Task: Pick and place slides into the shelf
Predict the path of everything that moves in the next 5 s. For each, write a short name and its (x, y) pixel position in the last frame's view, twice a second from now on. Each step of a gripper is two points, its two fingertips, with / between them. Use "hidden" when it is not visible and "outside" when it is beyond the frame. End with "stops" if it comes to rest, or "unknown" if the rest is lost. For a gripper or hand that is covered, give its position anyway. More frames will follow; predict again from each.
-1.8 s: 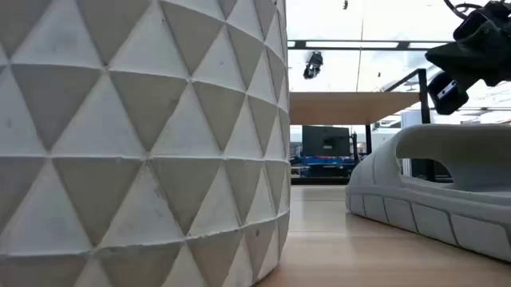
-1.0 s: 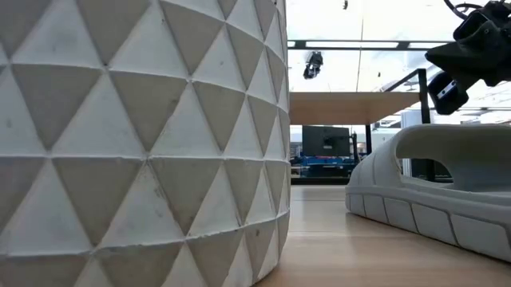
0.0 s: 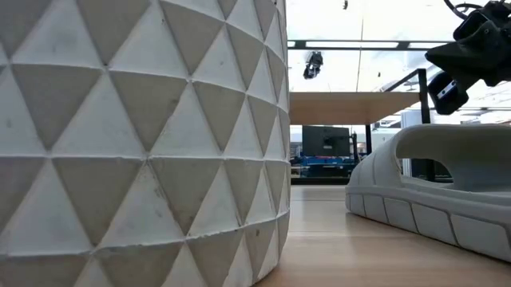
robot's left gripper: (133, 88)/(133, 88) (133, 88)/(133, 88) (133, 88)/(133, 88) (133, 88)/(133, 88) (133, 88)/(133, 88) (133, 88)/(133, 88) (133, 88)/(133, 88) (133, 88)/(133, 88) (136, 75)/(136, 75) stops
robot's right gripper: (428, 56)/(428, 56) (428, 56)/(428, 56) (428, 56)/(428, 56) (417, 28)/(416, 28) outside outside outside outside outside outside outside

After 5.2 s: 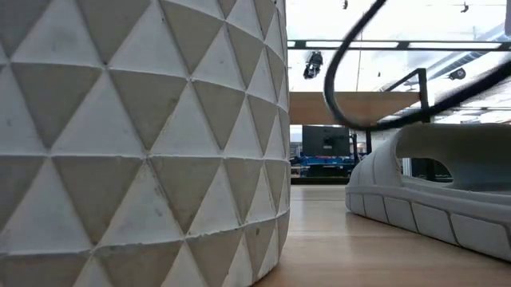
grey slide sandal: (451, 191) (451, 191) (435, 196) (420, 199) (411, 196) stops
robot's right gripper: outside outside outside (431, 147)/(431, 147) (383, 151)/(383, 151) (388, 144)/(387, 135) (418, 144)/(413, 129) (476, 93)/(479, 91) outside (463, 39)/(463, 39) (444, 68)/(445, 68)

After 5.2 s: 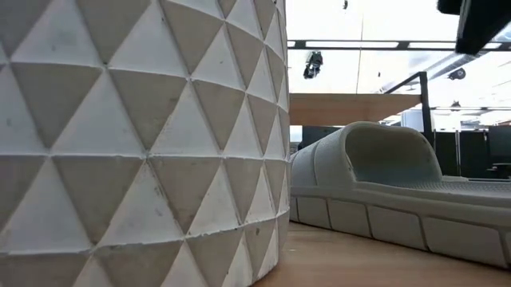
grey slide sandal: (409, 195) (409, 195) (408, 195) (400, 181) (382, 145) (334, 124) (344, 142) (358, 147) (373, 141) (375, 119) (368, 142)
grey slide sandal: hidden hidden hidden hidden (408, 179) (408, 179) (406, 178) (411, 179) (420, 179) (432, 178) (435, 178)
wooden shelf with black frame: (334, 131) (334, 131) (334, 131) (334, 131) (334, 131) (334, 131) (334, 131) (334, 131) (337, 131) (347, 132) (350, 132)
robot's right gripper: (475, 44)/(468, 53) (407, 92)/(385, 83) (401, 125)/(377, 107) (347, 166)/(337, 146) (324, 140)/(324, 140) (331, 125)/(331, 125) (331, 145)/(331, 144) (319, 138)/(319, 138) (360, 144)/(360, 144) (343, 124)/(344, 119) (344, 111)/(345, 100)

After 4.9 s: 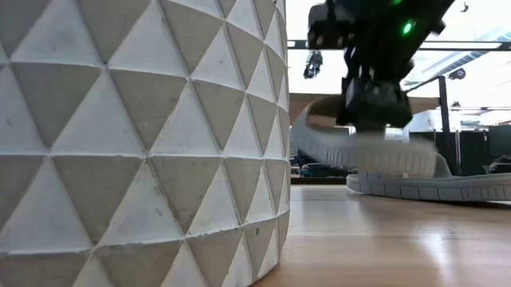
grey slide sandal: (363, 140) (385, 154) (404, 166) (403, 169) (386, 179) (386, 179) (386, 179) (386, 179) (386, 179) (386, 179) (374, 179)
robot's right gripper: (340, 119)/(341, 108) (348, 123)/(349, 111) (353, 143)/(354, 131) (356, 144)/(357, 133) (375, 159)/(378, 143) (389, 123)/(387, 109) (403, 66)/(414, 73) (500, 49)/(500, 49) outside (437, 206)/(437, 206) (422, 198)/(422, 198)

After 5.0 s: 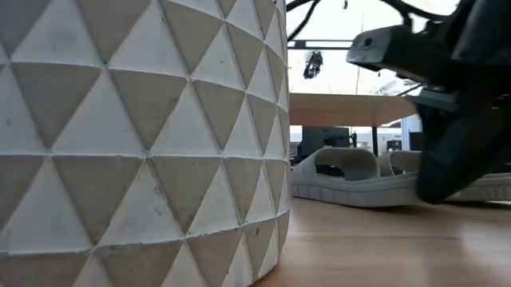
grey slide sandal: (374, 179) (359, 177) stops
robot's left gripper: (139, 68)/(139, 68) (139, 68)/(139, 68) (139, 68)/(139, 68) (139, 71)/(139, 71) (140, 71)/(140, 71) (140, 71)/(140, 71) (140, 71)/(140, 71) (140, 69)/(140, 69) (140, 20)/(140, 20) outside outside
robot's right gripper: (422, 198)/(422, 198) (396, 180)/(396, 180) (354, 113)/(354, 113) (267, 77)/(270, 78) (264, 107)/(270, 108) (242, 114)/(247, 115) (268, 148)/(274, 148) (296, 183)/(301, 181) (276, 75)/(281, 76) (298, 10)/(302, 12) (330, 10)/(334, 11)

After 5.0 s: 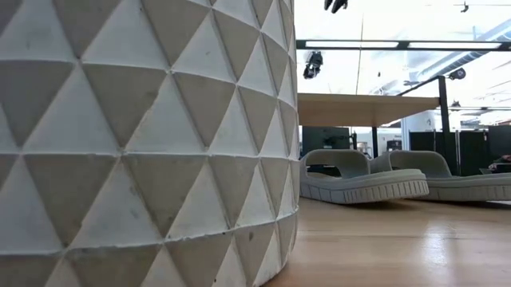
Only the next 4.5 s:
grey slide sandal: (359, 177) (359, 177) (359, 177) (361, 176) (370, 174) stops
robot's left gripper: outside (306, 66)/(306, 66) (315, 130)/(315, 130) (314, 172)/(314, 172) (327, 161)/(327, 161) (319, 136)/(319, 136) (311, 40)/(311, 40) (305, 38)/(305, 38) (302, 34)/(303, 34) (301, 34)/(301, 34)
robot's right gripper: (330, 10)/(334, 11) (369, 0)/(372, 2) (387, 5)/(391, 7) outside outside/(392, 1) outside/(395, 1) outside outside outside outside

